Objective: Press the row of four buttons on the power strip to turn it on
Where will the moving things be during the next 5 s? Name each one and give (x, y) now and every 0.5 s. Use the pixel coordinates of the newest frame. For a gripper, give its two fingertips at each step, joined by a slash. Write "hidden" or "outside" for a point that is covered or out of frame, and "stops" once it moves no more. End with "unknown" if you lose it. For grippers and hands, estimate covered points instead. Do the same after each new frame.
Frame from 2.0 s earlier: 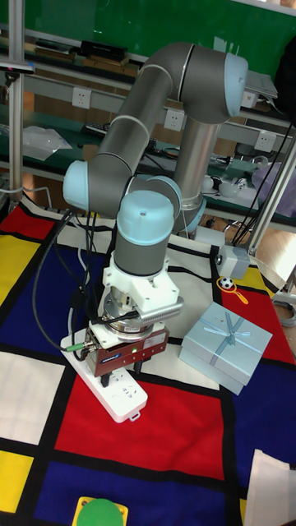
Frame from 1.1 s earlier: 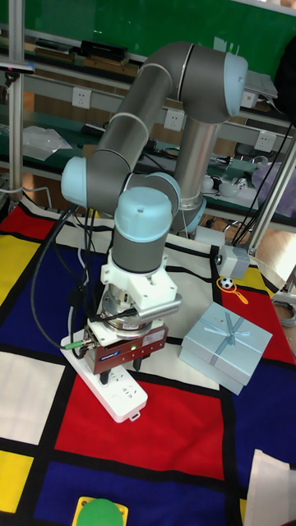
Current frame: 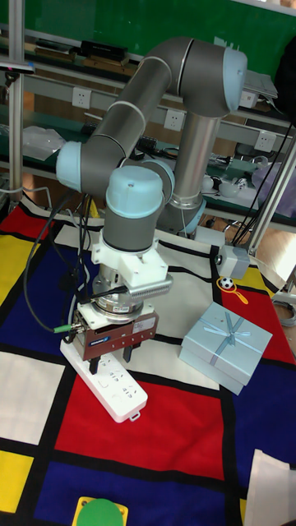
robot gripper: (94, 373)/(127, 361) (99, 378)/(133, 367) (104, 383)/(138, 372) (112, 395)/(146, 382) (117, 403)/(151, 389) (117, 401)/(150, 387) stops

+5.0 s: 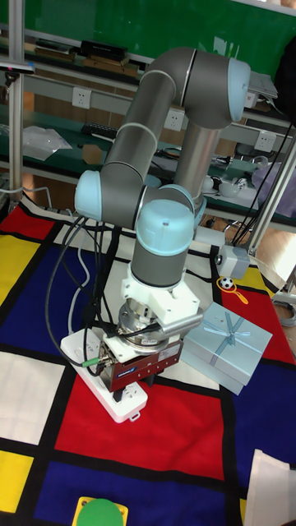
white power strip: (104, 375) (104, 375) (104, 375) (103, 372) (102, 370) (101, 368) (100, 366) stops
robot gripper: (118, 401)/(150, 386) (119, 401)/(150, 386) (119, 400)/(151, 386) (118, 397)/(150, 383) (117, 394)/(149, 381) (116, 387)/(149, 374) (117, 377)/(150, 364) (120, 367)/(154, 354) (134, 360)/(169, 348) (145, 357)/(181, 345) (144, 363)/(180, 352)

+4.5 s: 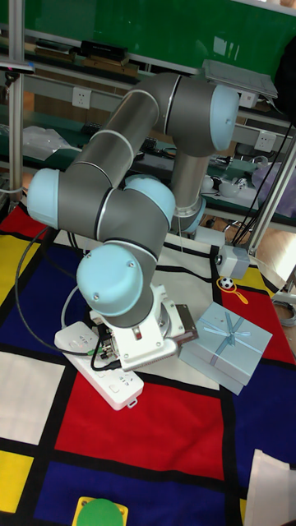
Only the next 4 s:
robot gripper: (145, 357)/(181, 345) (144, 363)/(180, 352) (142, 369)/(178, 359) (141, 374)/(177, 364) (140, 361)/(175, 351) (138, 348)/(173, 338) (131, 350)/(166, 342) (121, 362)/(157, 356) (110, 374)/(147, 370)

